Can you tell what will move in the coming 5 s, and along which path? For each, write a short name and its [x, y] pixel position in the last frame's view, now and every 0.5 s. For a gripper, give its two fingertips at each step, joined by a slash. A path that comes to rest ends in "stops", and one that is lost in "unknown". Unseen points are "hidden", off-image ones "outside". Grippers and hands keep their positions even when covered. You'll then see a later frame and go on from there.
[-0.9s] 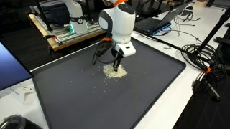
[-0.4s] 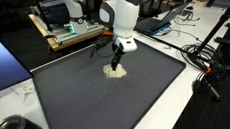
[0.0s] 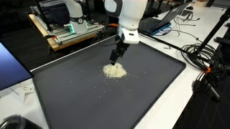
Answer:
gripper: [113, 64]/[120, 58] [113, 55]/[123, 53] [119, 50]/[130, 51] [120, 47]/[132, 49] [115, 46]/[128, 46] [106, 48]/[119, 46] [99, 51]/[112, 47] [91, 53]/[104, 47] [90, 59]/[104, 52] [95, 69]/[109, 61] [101, 75]/[114, 65]

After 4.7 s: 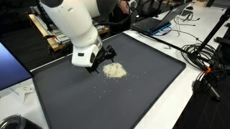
gripper: [97, 72]/[111, 62] [105, 77]/[117, 65] [118, 76]/[127, 64] [122, 70]/[131, 61] [122, 60]/[133, 57] [126, 54]/[138, 56] [128, 51]/[141, 55] [129, 49]/[142, 53] [123, 54]/[137, 55] [109, 57]/[123, 56] [102, 47]/[115, 44]

